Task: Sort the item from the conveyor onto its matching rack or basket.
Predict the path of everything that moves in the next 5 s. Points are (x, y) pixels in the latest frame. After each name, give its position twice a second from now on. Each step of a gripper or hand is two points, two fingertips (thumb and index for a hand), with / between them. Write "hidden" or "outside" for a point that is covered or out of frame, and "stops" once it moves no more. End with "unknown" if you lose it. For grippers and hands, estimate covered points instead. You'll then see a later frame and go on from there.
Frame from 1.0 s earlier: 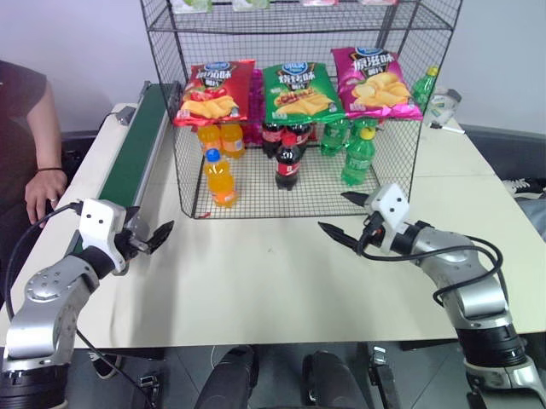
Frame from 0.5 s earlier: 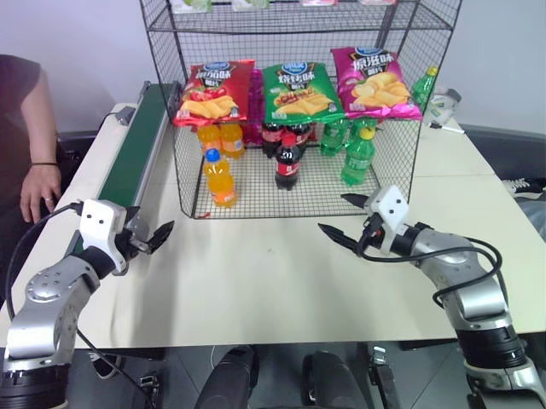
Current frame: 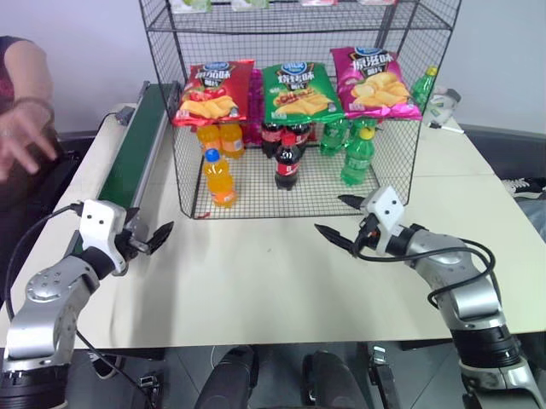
orange soda bottle with blue cap: (219, 179) (219, 179) (198, 158) (163, 124) (128, 90) (126, 102) (120, 117) (110, 134) (101, 153) (90, 168) (82, 181)
left gripper: (140, 207)/(173, 222) (137, 207)/(171, 220) (137, 204)/(172, 216) (140, 203)/(174, 214) (142, 203)/(177, 211) (118, 200)/(160, 203) (73, 199)/(126, 198) (55, 197)/(112, 195) (46, 200)/(105, 198) (43, 197)/(99, 193) (43, 190)/(94, 186)
right gripper: (314, 224)/(337, 197) (314, 221)/(338, 195) (315, 213)/(341, 187) (315, 209)/(341, 186) (316, 206)/(342, 184) (305, 208)/(332, 185) (292, 213)/(316, 188) (281, 225)/(304, 199) (278, 230)/(299, 202) stops
human hand: (0, 159)/(3, 180) (164, 159)/(181, 164) (177, 138)/(195, 142) (139, 102)/(157, 104) (101, 66)/(119, 66) (36, 84)/(53, 93) (23, 183)/(33, 199) (23, 215)/(30, 233) stops

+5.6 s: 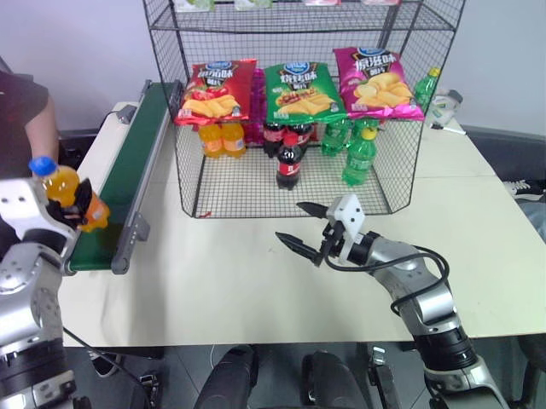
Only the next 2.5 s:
orange soda bottle with blue cap: (72, 195) (175, 165) (223, 180) (225, 180) (220, 184) (218, 184)
left gripper: (43, 181)/(87, 178) (155, 153)/(194, 158) (209, 168)/(237, 172) (210, 167)/(239, 168) (191, 168)/(223, 175) (171, 171)/(204, 187)
right gripper: (275, 233)/(296, 204) (280, 222)/(302, 193) (281, 222)/(304, 192) (281, 223)/(305, 194) (284, 223)/(308, 194) (288, 222)/(312, 193)
human hand: (24, 214)/(31, 228) (17, 216)/(26, 229) (19, 215)/(30, 227) (18, 215)/(29, 228) (14, 218)/(25, 231) (11, 220)/(23, 233)

